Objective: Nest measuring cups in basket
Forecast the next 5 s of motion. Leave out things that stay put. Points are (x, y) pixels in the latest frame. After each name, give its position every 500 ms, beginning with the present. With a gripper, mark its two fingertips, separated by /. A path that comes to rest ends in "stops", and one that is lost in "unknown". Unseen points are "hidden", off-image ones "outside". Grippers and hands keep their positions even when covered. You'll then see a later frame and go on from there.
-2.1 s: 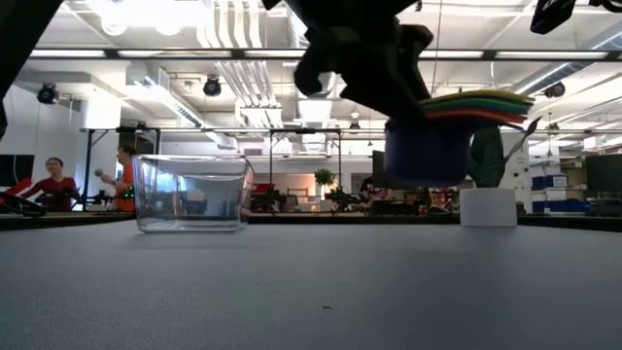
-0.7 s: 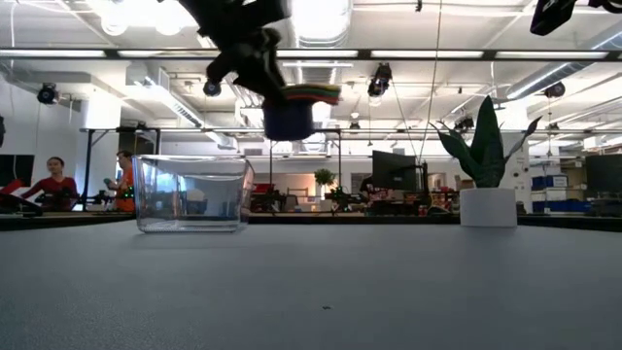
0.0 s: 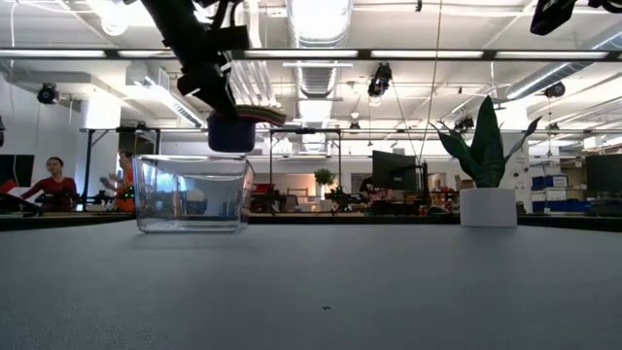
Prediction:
nested colorful measuring cups: (240, 127) (220, 138) (208, 140) (202, 158) (202, 170) (203, 176) (202, 179) (199, 183) (199, 184) (198, 184) (193, 189)
robot's left gripper: (238, 118)/(237, 122) (218, 135)/(217, 139) (205, 134)/(205, 137) (202, 146)/(202, 148) (201, 163)/(201, 166) (202, 165)/(201, 168) (203, 166)/(200, 170) (196, 174)/(193, 178) (196, 174)/(194, 178) (197, 173)/(197, 176) (191, 178)/(191, 180)

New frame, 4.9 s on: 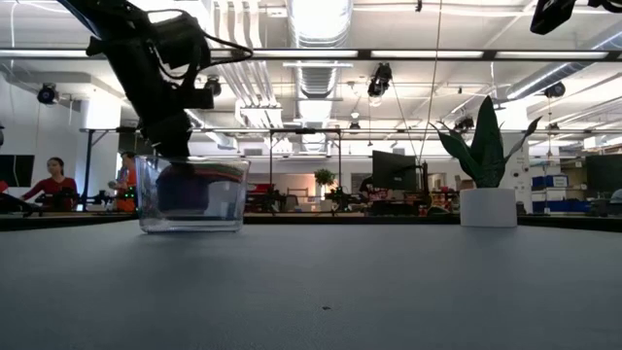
nested colorful measuring cups: (192, 187) (195, 201) stops
robot's left gripper: (191, 176)/(192, 178) (193, 191)/(193, 194) (197, 190)/(196, 195) (199, 177)/(198, 182) (231, 114)/(230, 113) (213, 46)/(209, 42) (165, 33)/(165, 33) (143, 30)/(143, 30) (149, 67)/(149, 67) (154, 81)/(154, 81) (155, 79)/(155, 79)
robot's right gripper: outside outside outside outside outside outside outside (521, 28)/(521, 28) (519, 73)/(519, 73) (509, 91)/(508, 91) (507, 92)/(507, 92)

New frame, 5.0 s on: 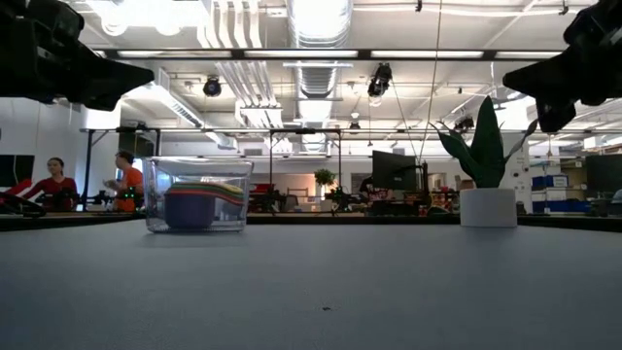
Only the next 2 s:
robot's right gripper: (507, 92)/(507, 92) (522, 62)/(522, 62) (516, 78)/(516, 78) stops

